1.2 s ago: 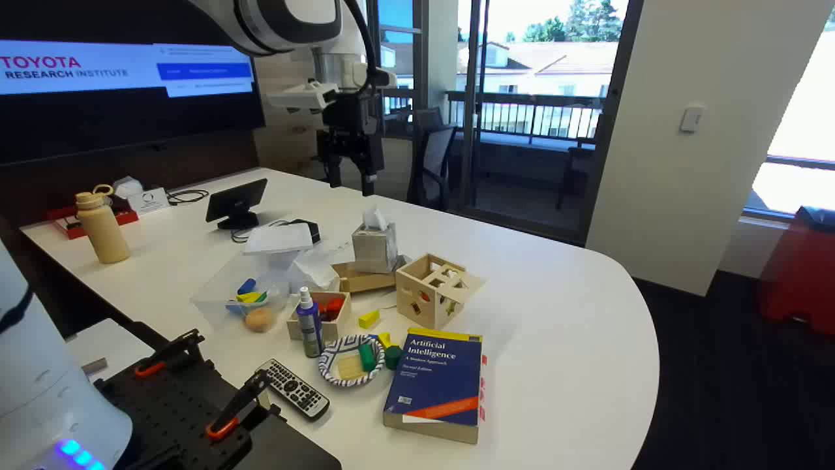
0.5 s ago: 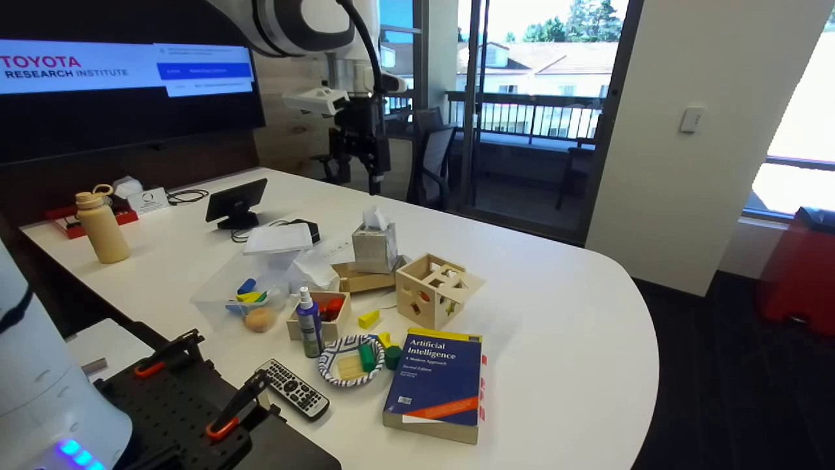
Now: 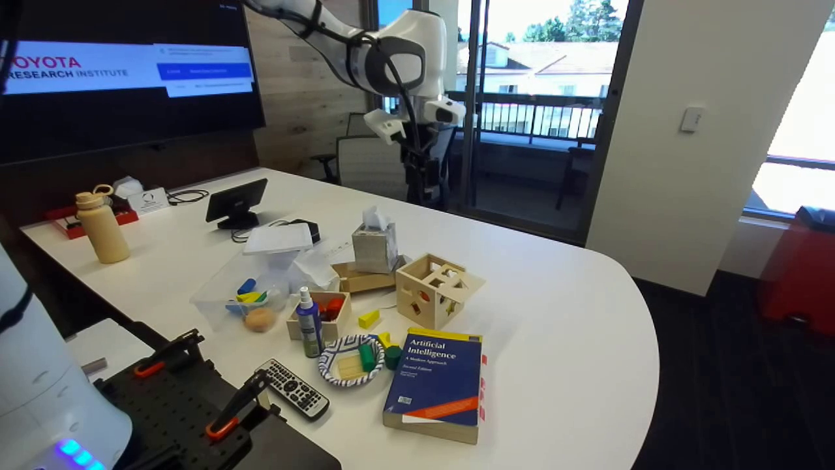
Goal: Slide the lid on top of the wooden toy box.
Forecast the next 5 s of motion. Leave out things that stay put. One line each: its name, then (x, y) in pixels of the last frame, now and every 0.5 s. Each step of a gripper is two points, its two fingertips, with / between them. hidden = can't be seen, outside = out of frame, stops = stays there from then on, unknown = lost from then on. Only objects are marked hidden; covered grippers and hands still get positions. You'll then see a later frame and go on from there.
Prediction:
wooden lid with shape cutouts: (453, 281) (453, 281) (453, 281) (453, 281) (453, 281) (453, 281) (453, 281) (447, 280) (443, 278) (439, 276) (435, 274)
gripper: (425, 199)/(409, 184) (478, 242)/(471, 222) (497, 293)/(496, 270) (490, 296)/(493, 275) (481, 301)/(488, 282) (483, 306)/(492, 287) (480, 308)/(489, 290) (474, 307)/(484, 291) (468, 302)/(476, 287) (465, 302)/(474, 287) (459, 300)/(467, 286)

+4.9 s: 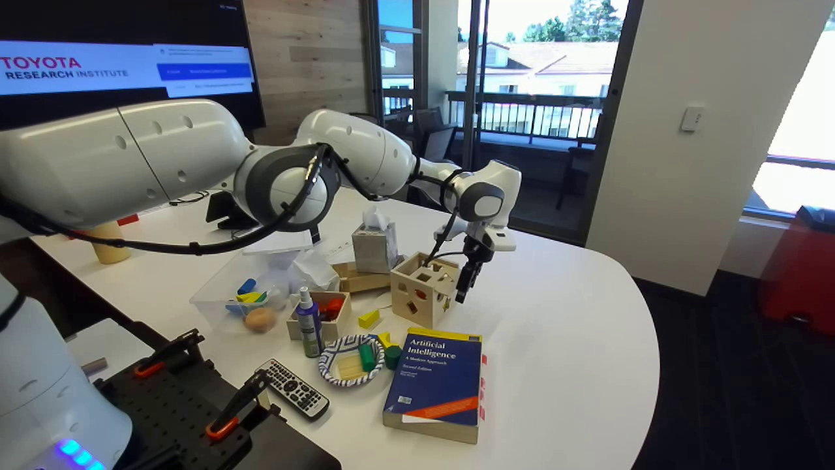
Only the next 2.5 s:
gripper: (460, 301)/(469, 286) (455, 299)/(464, 284) (451, 296)/(459, 281) (449, 293)/(457, 279) (462, 272)/(469, 257) (468, 234)/(469, 218)

